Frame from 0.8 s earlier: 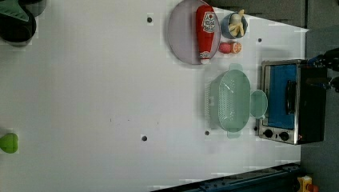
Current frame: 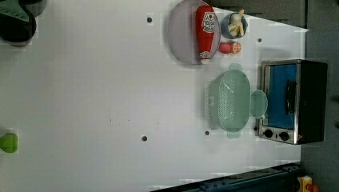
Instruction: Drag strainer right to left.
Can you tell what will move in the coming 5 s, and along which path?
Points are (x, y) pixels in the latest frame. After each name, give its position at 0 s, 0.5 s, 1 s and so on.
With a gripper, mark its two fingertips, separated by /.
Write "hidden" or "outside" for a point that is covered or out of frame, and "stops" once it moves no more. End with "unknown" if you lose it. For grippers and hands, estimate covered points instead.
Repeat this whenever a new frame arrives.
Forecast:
green oval strainer: (229, 101) (229, 101) (229, 101) (226, 100) (218, 101) (209, 102) (193, 102) (175, 101) (160, 101) (149, 101) (137, 102)
black robot gripper: outside (235, 98)/(243, 120) (219, 91)/(222, 113) (216, 89)/(217, 112) (207, 89)/(208, 112) (198, 90)/(200, 112) (180, 89)/(183, 115) (160, 88)/(163, 117) (142, 87)/(144, 116) (127, 86)/(129, 115) (113, 86)/(115, 115)

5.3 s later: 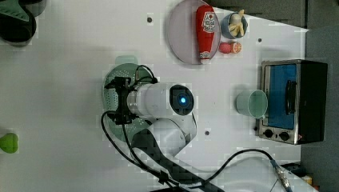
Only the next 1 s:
black robot gripper: (104, 87)/(107, 115) (135, 93)/(144, 121) (263, 53)/(273, 86)

